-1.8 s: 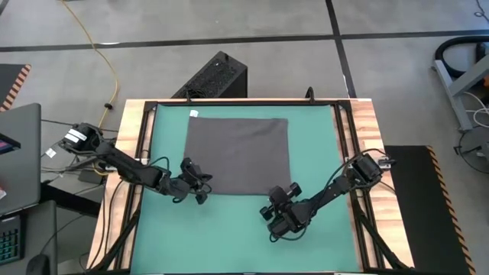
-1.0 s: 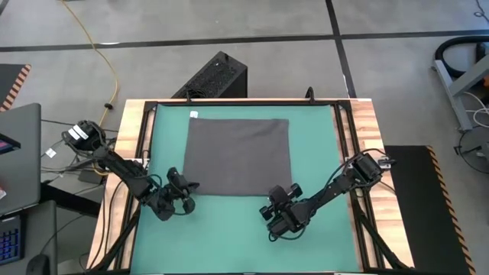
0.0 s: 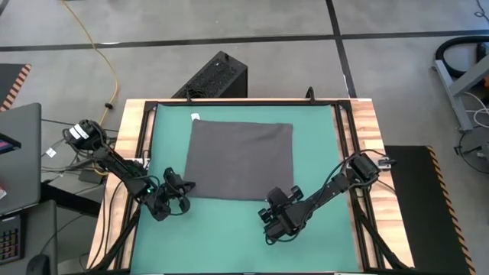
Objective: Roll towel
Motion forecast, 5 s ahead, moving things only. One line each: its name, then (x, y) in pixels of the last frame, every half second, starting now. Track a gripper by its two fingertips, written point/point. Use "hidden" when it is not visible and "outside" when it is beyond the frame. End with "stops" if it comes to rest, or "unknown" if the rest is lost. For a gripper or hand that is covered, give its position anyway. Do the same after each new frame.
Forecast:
robot's left gripper: (196, 185)/(196, 185) (204, 189)/(204, 189) (220, 197)/(220, 197) (224, 193)/(224, 193) (225, 191)/(225, 191) (224, 190)/(224, 190) (223, 190)/(223, 190) (223, 190)/(223, 190) (223, 190)/(223, 190) (223, 194)/(223, 194) (224, 201)/(224, 201)
robot's right gripper: (272, 195)/(273, 194) (266, 198)/(267, 197) (274, 208)/(278, 197) (285, 204)/(290, 193) (287, 198)/(292, 189) (281, 197)/(286, 188) (285, 199)/(290, 190) (281, 196)/(286, 187) (286, 206)/(289, 196) (288, 208)/(290, 197) (290, 201)/(300, 196)

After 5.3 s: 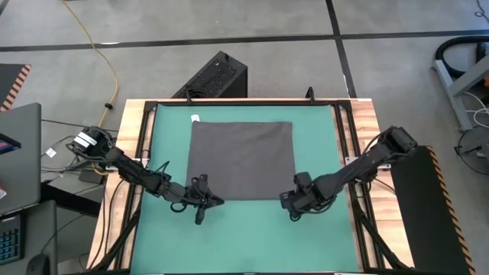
robot's left gripper: (224, 202)/(224, 202) (224, 203)/(224, 203) (224, 203)/(224, 203) (224, 204)/(224, 204) (224, 204)/(224, 204) (224, 204)/(224, 204) (224, 204)/(224, 204) (225, 198)/(225, 198) (240, 206)/(240, 206) (238, 199)/(238, 199) (238, 200)/(238, 200)
robot's right gripper: (290, 199)/(300, 197) (290, 196)/(301, 195) (297, 192)/(307, 191) (299, 196)/(310, 195) (292, 194)/(302, 194) (290, 201)/(300, 201) (292, 199)/(294, 199) (285, 199)/(286, 199) stops

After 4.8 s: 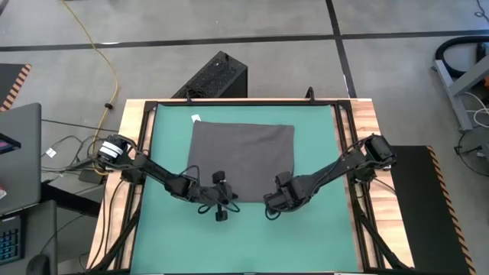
gray towel: (241, 162) (240, 164) (239, 165) (237, 165) (235, 166) (234, 167) (234, 167) (235, 169) (230, 170) stops
robot's left gripper: (239, 197)/(239, 197) (238, 203)/(238, 203) (238, 203)/(238, 203) (240, 208)/(240, 208) (217, 198)/(217, 198) (209, 200)/(209, 200) (212, 207)/(212, 207) (218, 209)/(218, 209) (221, 209)/(221, 209) (217, 210)/(217, 210) (200, 210)/(200, 210)
robot's right gripper: (283, 197)/(284, 196) (283, 197)/(284, 197) (259, 191)/(260, 191) (243, 188)/(244, 188) (244, 187)/(245, 187) (245, 186)/(245, 186) (245, 185)/(246, 185) (244, 187)/(245, 187) (224, 188)/(225, 187) (218, 194)/(219, 193) (218, 198)/(219, 198)

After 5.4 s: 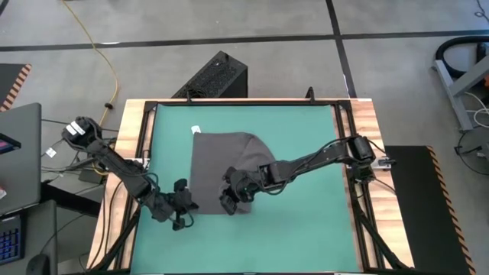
gray towel: (230, 172) (230, 172) (227, 173) (225, 173) (224, 175) (224, 176) (223, 178) (221, 183) (221, 186) (222, 187) (223, 190)
robot's left gripper: (199, 208)/(199, 208) (199, 212)/(199, 212) (199, 212)/(199, 212) (199, 212)/(199, 212) (202, 210)/(202, 210) (197, 216)/(197, 216) (196, 212)/(196, 212) (197, 211)/(197, 211) (208, 204)/(208, 204) (214, 207)/(214, 207) (217, 209)/(217, 209)
robot's right gripper: (219, 199)/(220, 199) (220, 199)/(221, 198) (216, 198)/(216, 197) (212, 196)/(213, 196) (200, 205)/(200, 204) (205, 209)/(205, 209) (206, 214)/(206, 213) (212, 224)/(212, 223) (213, 226)/(213, 226) (216, 231)/(216, 231) (212, 235)/(212, 234)

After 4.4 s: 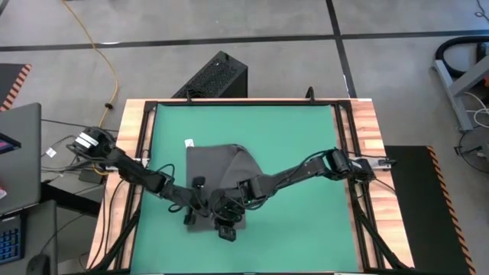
robot's left gripper: (213, 206)/(213, 206) (217, 209)/(217, 209) (217, 210)/(217, 210) (213, 211)/(213, 211) (213, 209)/(213, 209) (213, 208)/(213, 208) (210, 204)/(210, 204) (210, 200)/(210, 200) (210, 200)/(210, 200) (203, 200)/(203, 200) (206, 225)/(206, 225)
robot's right gripper: (216, 230)/(216, 230) (211, 234)/(211, 234) (216, 230)/(216, 229) (216, 230)/(216, 230) (211, 232)/(211, 230) (209, 233)/(209, 226) (217, 232)/(217, 222) (224, 226)/(224, 222) (231, 227)/(231, 226) stops

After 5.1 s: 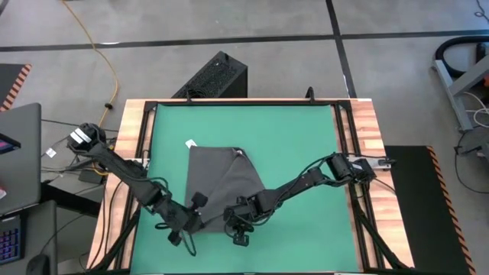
robot's left gripper: (206, 226)/(206, 226) (213, 223)/(213, 223) (212, 210)/(212, 210) (198, 195)/(198, 195) (209, 213)/(209, 213) (218, 210)/(218, 210) (213, 187)/(213, 187) (206, 190)/(206, 190) (209, 209)/(209, 209) (203, 219)/(203, 219) (199, 218)/(199, 218)

